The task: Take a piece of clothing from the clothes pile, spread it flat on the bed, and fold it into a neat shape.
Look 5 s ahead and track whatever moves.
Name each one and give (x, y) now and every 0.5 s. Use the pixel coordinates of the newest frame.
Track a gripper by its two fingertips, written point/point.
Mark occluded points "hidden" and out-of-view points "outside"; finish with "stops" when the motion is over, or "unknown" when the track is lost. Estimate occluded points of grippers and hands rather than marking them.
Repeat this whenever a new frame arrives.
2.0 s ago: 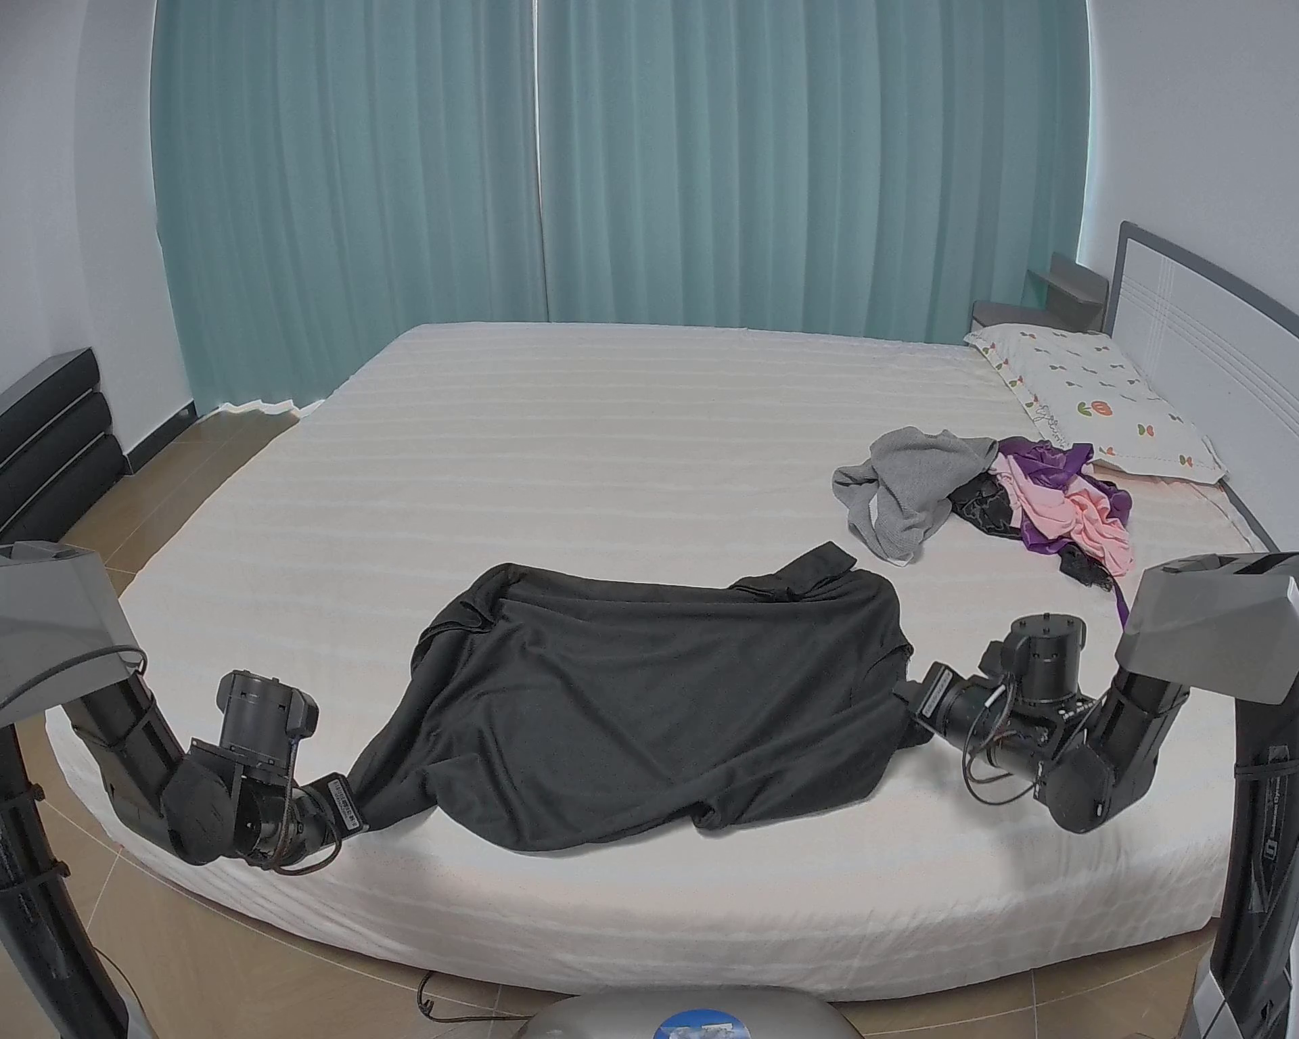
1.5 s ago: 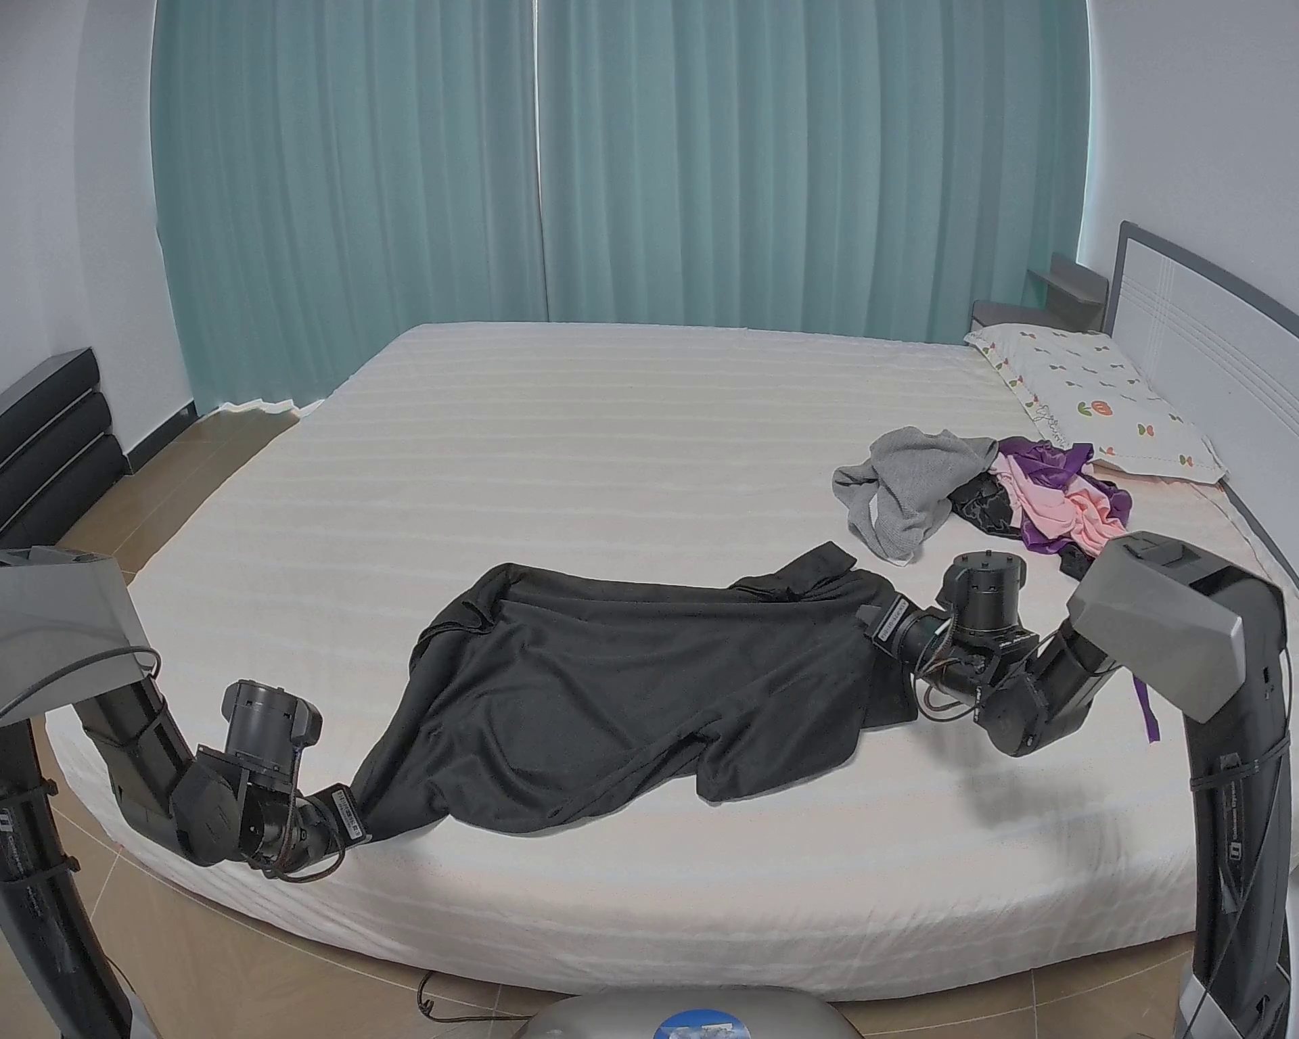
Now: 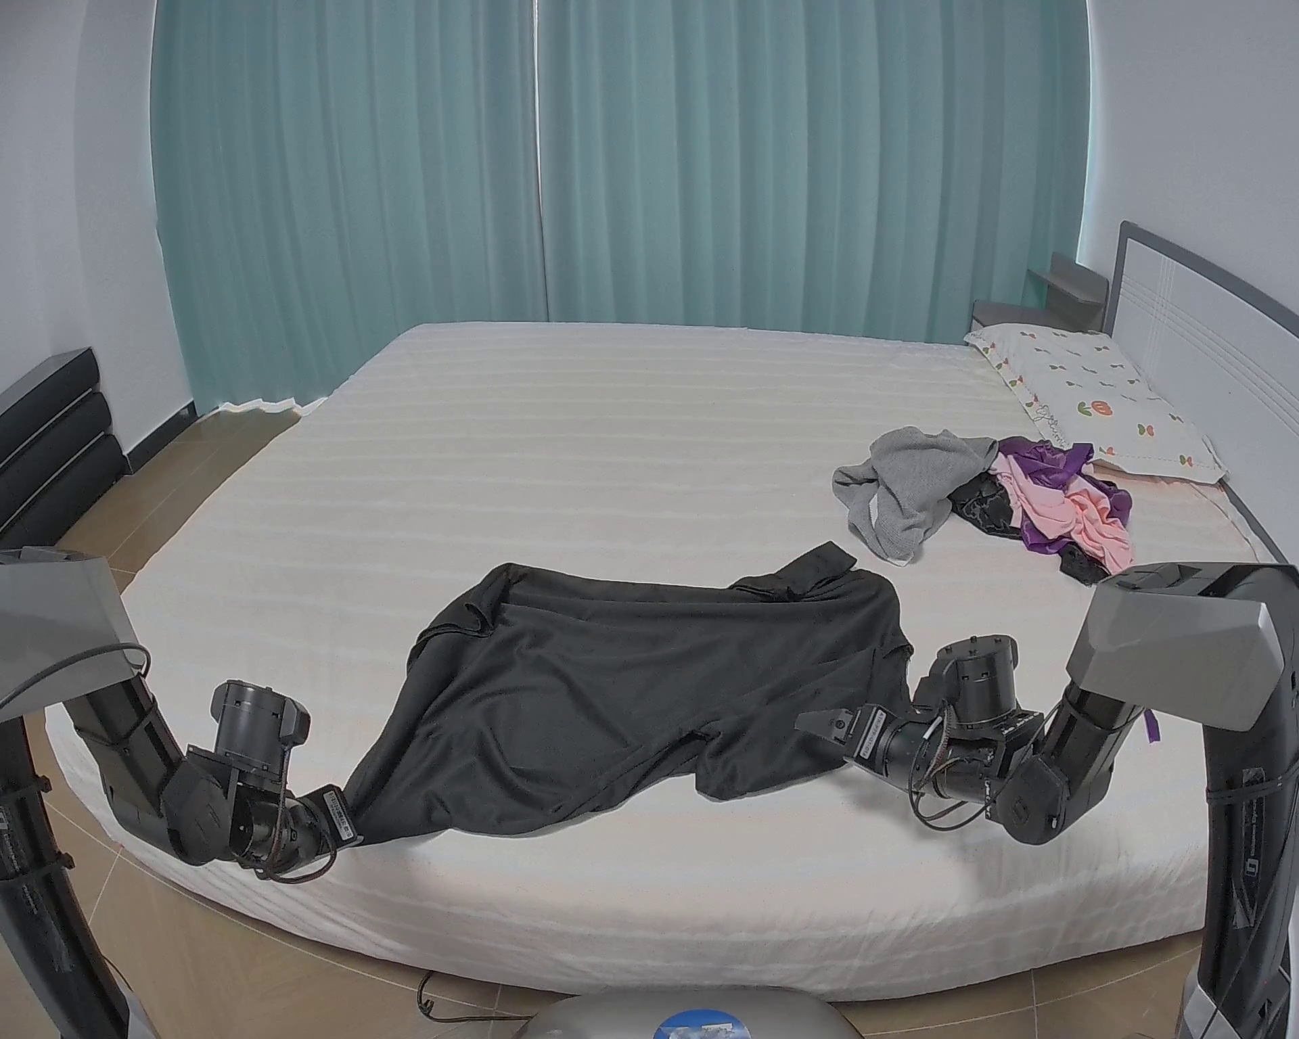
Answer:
black T-shirt: (641, 692) (640, 691) (640, 691) (651, 710) (663, 728) (663, 740) (662, 747) stops
robot's left gripper: (333, 840)/(337, 838) (332, 838)/(337, 836) (331, 832)/(335, 831) (320, 818)/(324, 817) (310, 822)/(315, 820) (310, 829)/(314, 827) (314, 839)/(319, 838) (313, 855)/(318, 854) (310, 884)/(314, 883) (320, 894)/(325, 894) (290, 884)/(371, 861)
robot's right gripper: (803, 725)/(865, 760) (784, 726)/(848, 759) (839, 747)/(843, 748) (924, 784)/(927, 786) (984, 849)/(987, 850) (965, 889)/(979, 891) (925, 853)/(986, 866) (912, 844)/(961, 855) (967, 839)/(970, 840) (1000, 830)/(1003, 831) (959, 825)/(1013, 842)

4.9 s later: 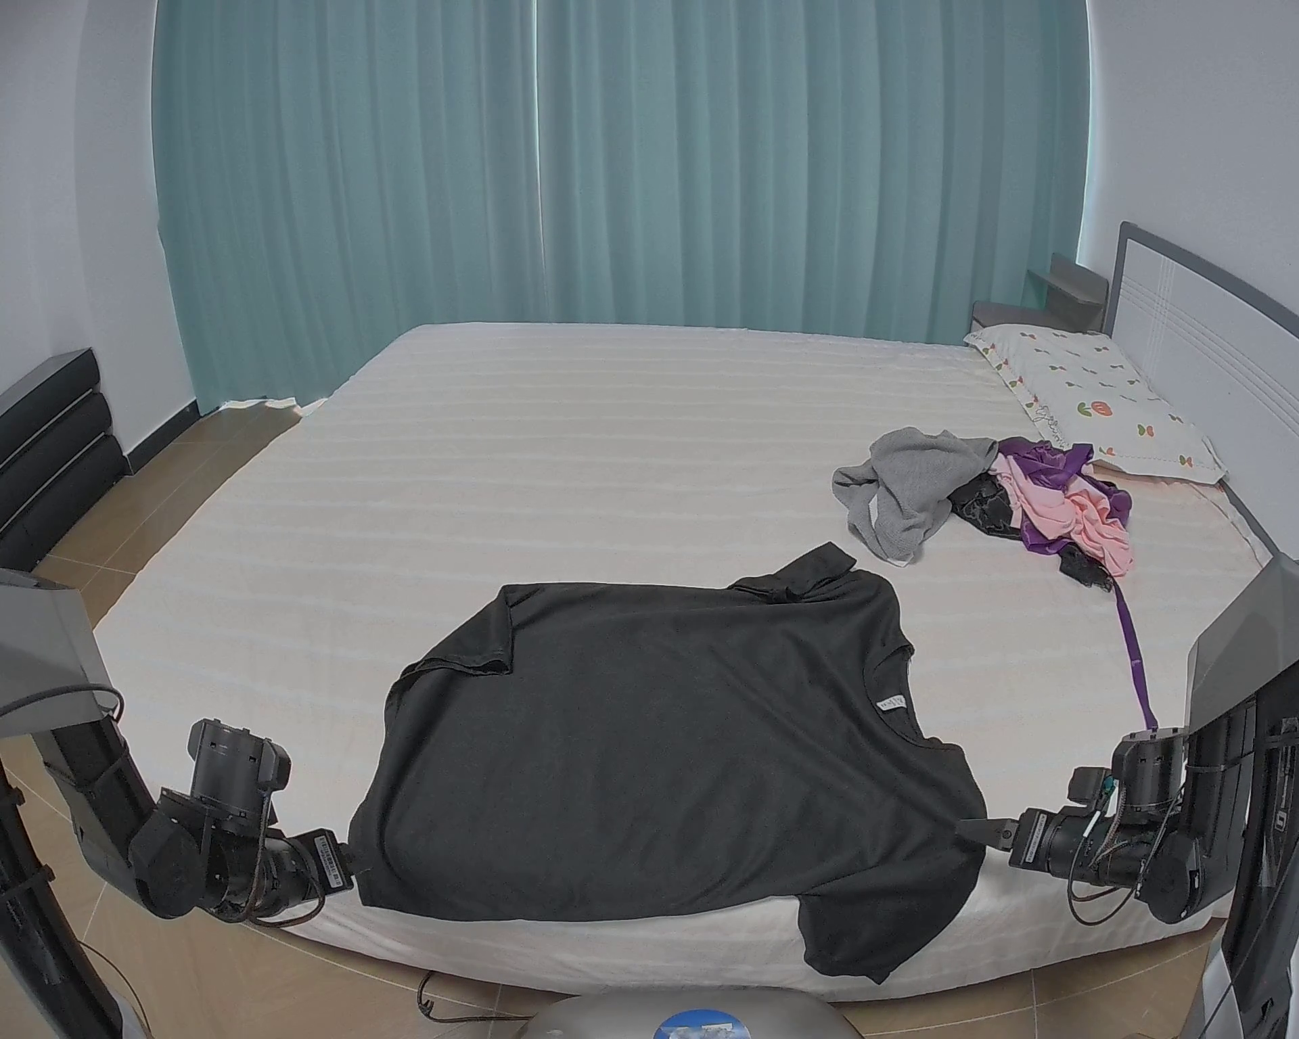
black T-shirt: (668, 755) (670, 755) (683, 755) (692, 765) (697, 789) (698, 802) (698, 802) (696, 802) (686, 793) stops
robot's left gripper: (298, 885)/(363, 867) (281, 838)/(361, 805) (291, 812)/(362, 764) (308, 812)/(372, 756) (334, 799)/(395, 737) (422, 749)/(490, 688) (493, 747)/(564, 697) (474, 699)/(543, 657) (412, 615)/(469, 564) (426, 615)/(474, 556) (402, 604)/(448, 547)
robot's right gripper: (963, 829)/(1013, 841) (954, 797)/(1004, 823) (970, 770)/(1018, 799) (970, 768)/(1018, 797) (968, 772)/(1017, 800) (964, 780)/(1013, 808) (955, 793)/(1006, 819) (954, 792)/(1005, 818) (953, 794)/(1004, 820) (950, 797)/(1001, 823) (934, 804)/(987, 827)

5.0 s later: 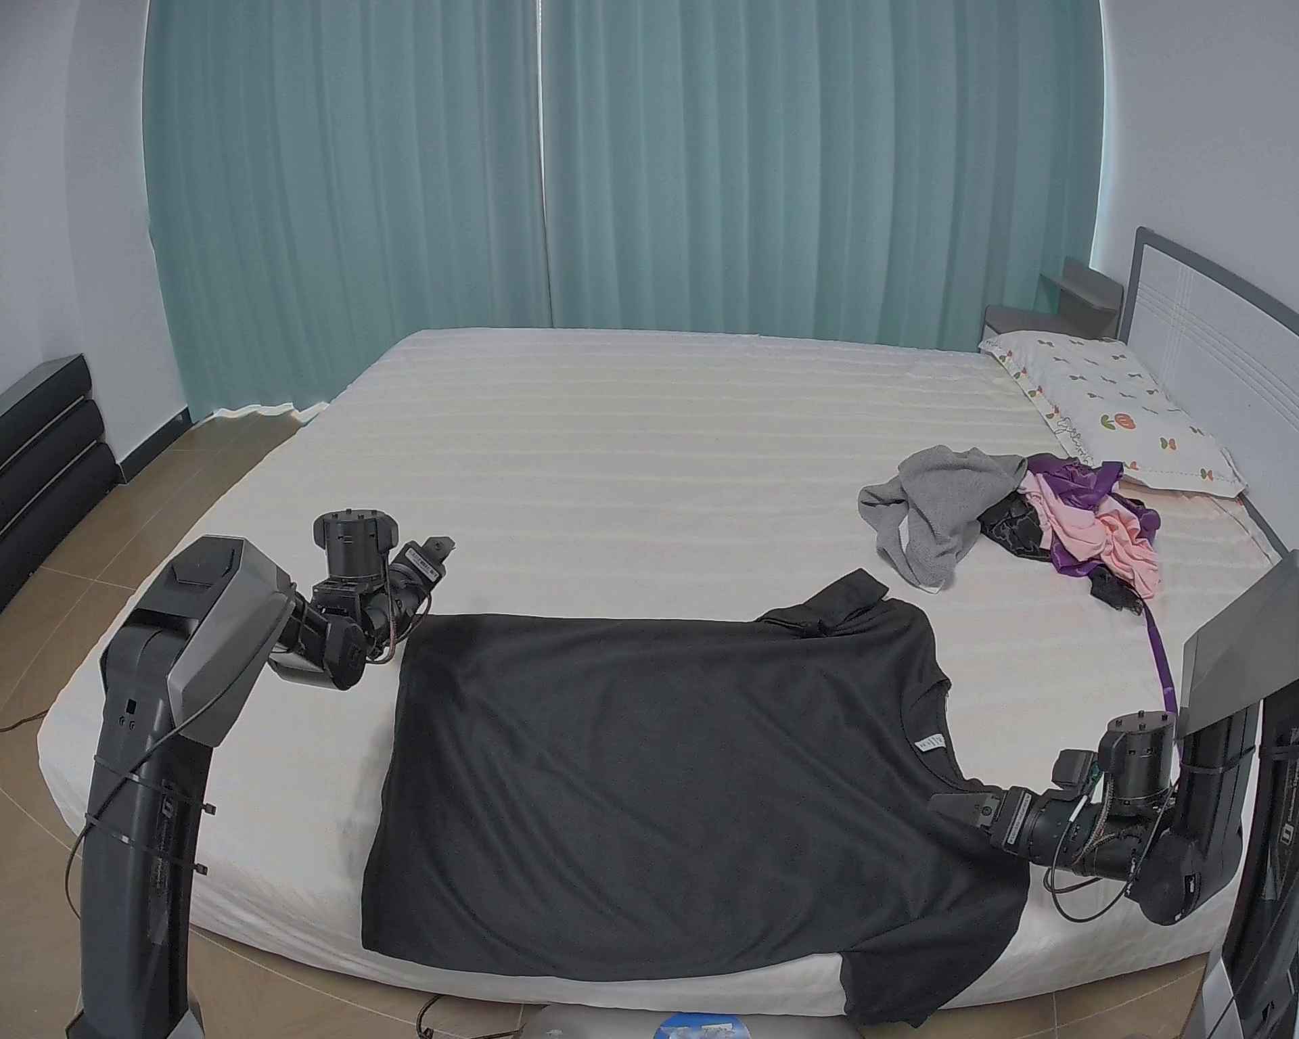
black T-shirt: (686, 793) (684, 792) (682, 791) (679, 788) (676, 783) (674, 783) (673, 774) (669, 763) stops
robot's left gripper: (402, 604)/(448, 547) (400, 633)/(449, 583) (416, 608)/(419, 605) (407, 588)/(409, 585) (400, 581)/(402, 578) (396, 581)/(398, 578) (394, 583)/(396, 580) (374, 542)/(376, 539) (377, 556)/(380, 552) (354, 598)/(399, 545) (343, 648)/(392, 590)
robot's right gripper: (934, 804)/(987, 827) (930, 807)/(983, 830) (935, 765)/(990, 790) (912, 663)/(968, 695) (890, 617)/(946, 650) (872, 603)/(926, 634) (891, 604)/(895, 606) (900, 562)/(904, 564) (895, 564)/(898, 566) (876, 554)/(929, 587) (906, 606)/(959, 643)

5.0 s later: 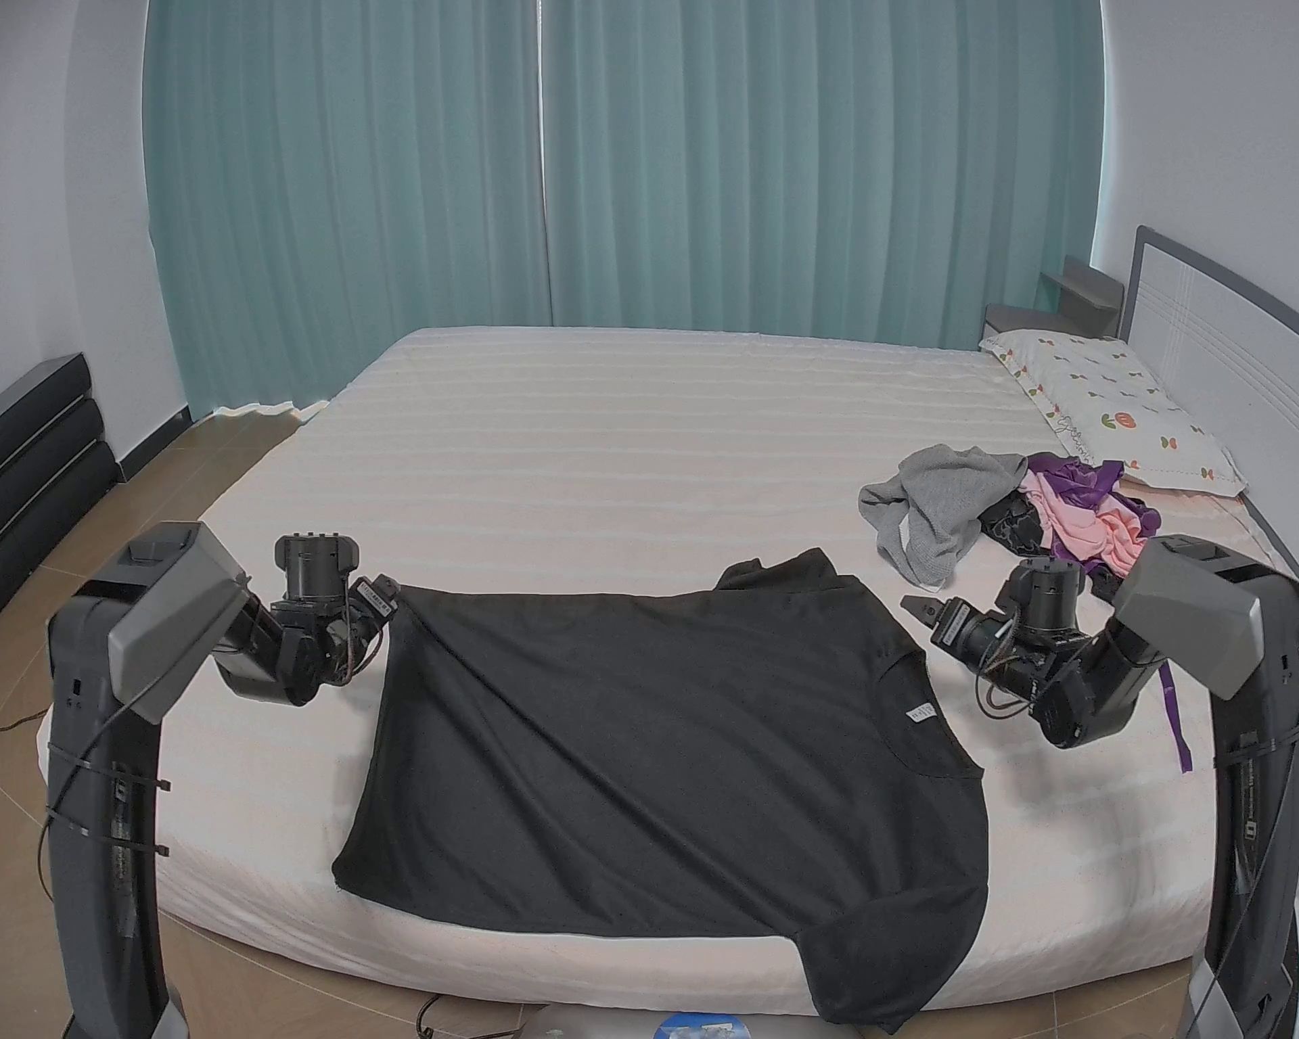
black T-shirt: (664, 761) (664, 761) (665, 733) (666, 720) (666, 718) (664, 718) (659, 720) stops
robot's left gripper: (343, 648)/(392, 590) (310, 750)/(362, 685) (313, 823)/(359, 753) (332, 823)/(384, 763) (336, 837)/(398, 789) (352, 834)/(356, 832) (335, 854)/(339, 851) (322, 858)/(326, 856) stops
robot's right gripper: (906, 606)/(959, 643) (944, 693)/(993, 738) (955, 777)/(992, 830) (946, 799)/(986, 849) (944, 800)/(985, 850) (946, 797)/(986, 847) (947, 798)/(987, 848) (935, 789)/(977, 836) (934, 773)/(981, 814) (945, 757)/(948, 759) (944, 730)/(946, 732)

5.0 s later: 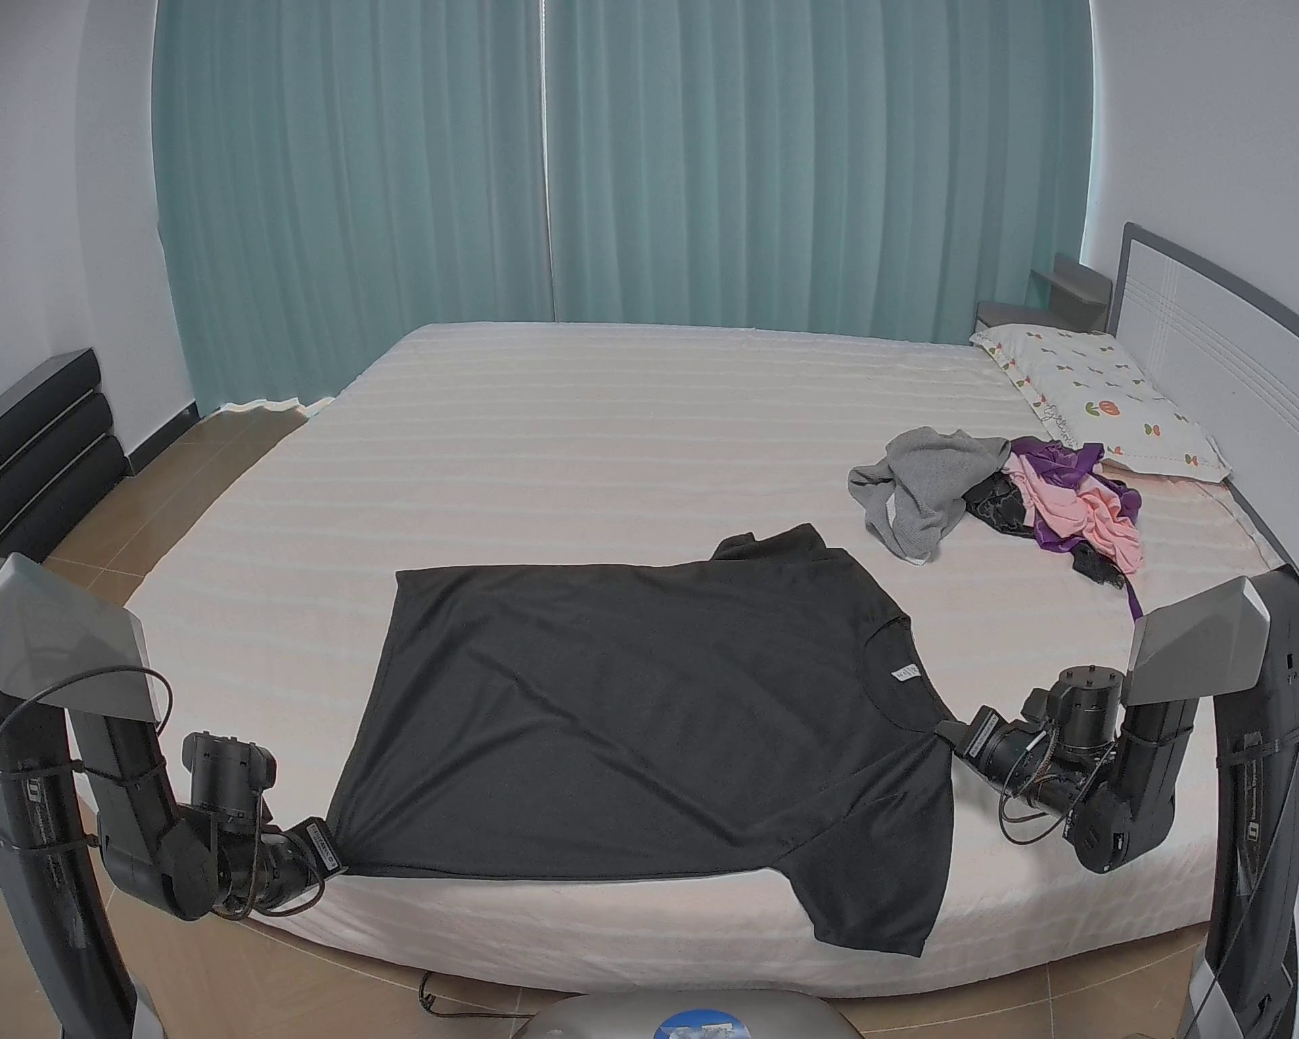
black T-shirt: (654, 720) (654, 720) (654, 720) (654, 720) (654, 720) (655, 722) (660, 724) (661, 733) (663, 744) (669, 761) (671, 779)
robot's left gripper: (329, 865)/(334, 862) (331, 866)/(335, 864) (331, 868)/(335, 866) (331, 870)/(335, 868) (332, 870)/(336, 868) (332, 869)/(336, 867) (332, 872)/(336, 870) (326, 874)/(331, 872) (320, 876)/(325, 875) (321, 898)/(325, 897) (314, 923)/(319, 922)
robot's right gripper: (944, 730)/(946, 732) (928, 719)/(971, 759) (931, 827)/(974, 846) (904, 853)/(950, 868) (894, 852)/(940, 863) (936, 851)/(939, 851) (953, 871)/(955, 871) (958, 913)/(962, 914) (974, 936)/(978, 936) (984, 953)/(988, 953) (993, 973)/(997, 972)

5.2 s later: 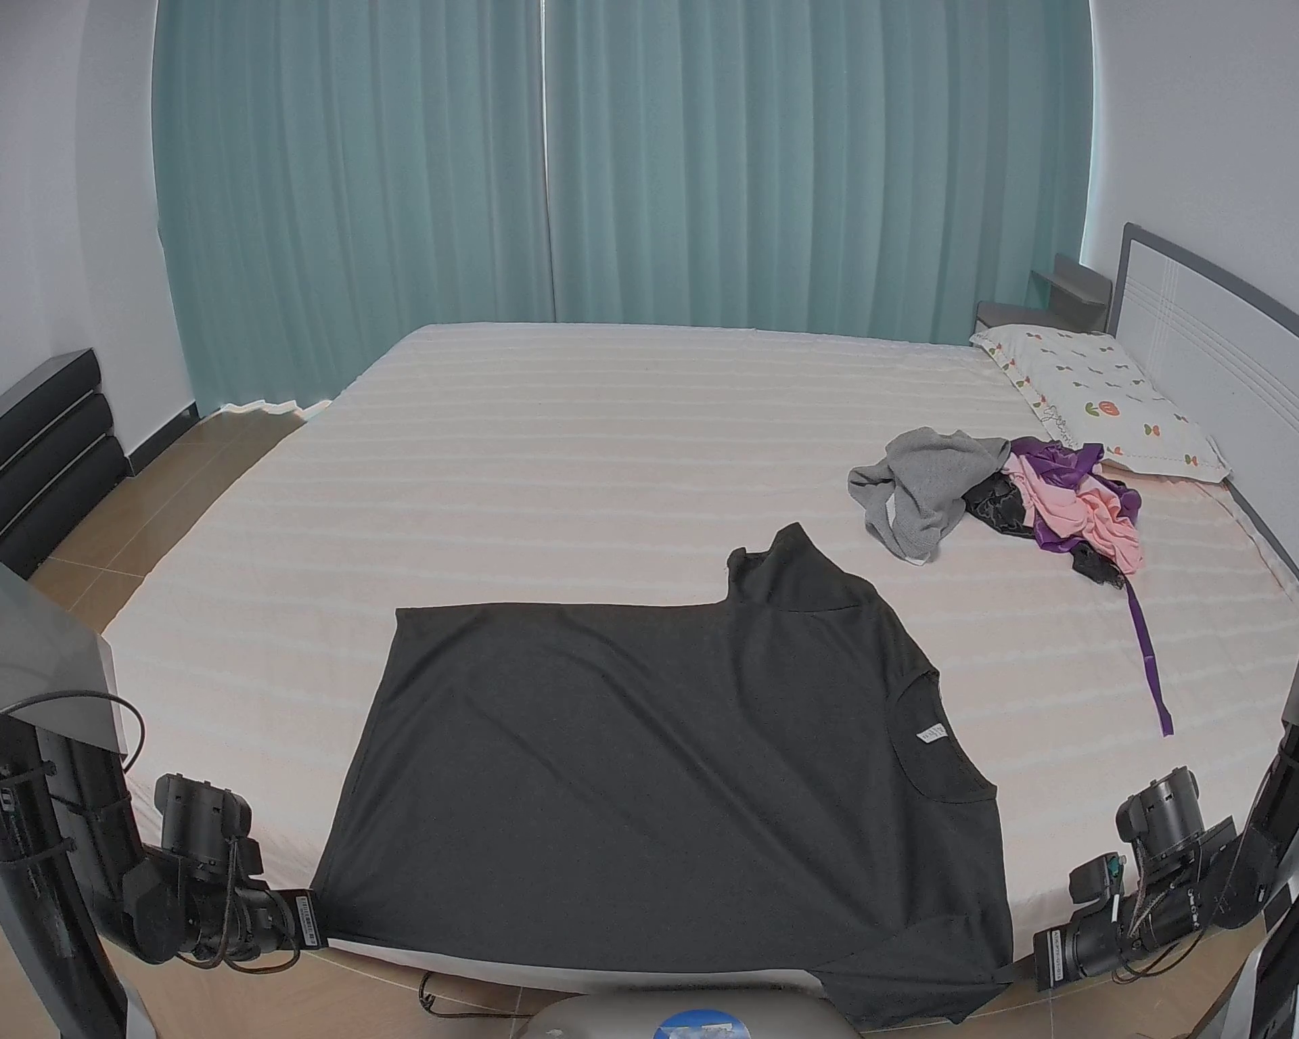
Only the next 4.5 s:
black T-shirt: (672, 785) (674, 802) (674, 812) (674, 786) (674, 760) stops
robot's left gripper: (309, 922)/(314, 922) (300, 929)/(305, 929) (293, 943)/(298, 944) (296, 842)/(301, 841) (310, 774)/(315, 772) (318, 773)/(323, 771) (333, 764)/(338, 762) (335, 769)/(368, 751) (323, 784)/(385, 733) (337, 804)/(389, 740)
robot's right gripper: (998, 978)/(1002, 977) (1009, 992)/(1013, 991) (1017, 991)/(1021, 989) (1018, 884)/(1022, 883) (999, 797)/(1003, 797) (981, 773)/(984, 773) (958, 763)/(961, 763) (930, 763)/(960, 765) (925, 777)/(989, 796) (925, 765)/(980, 791)

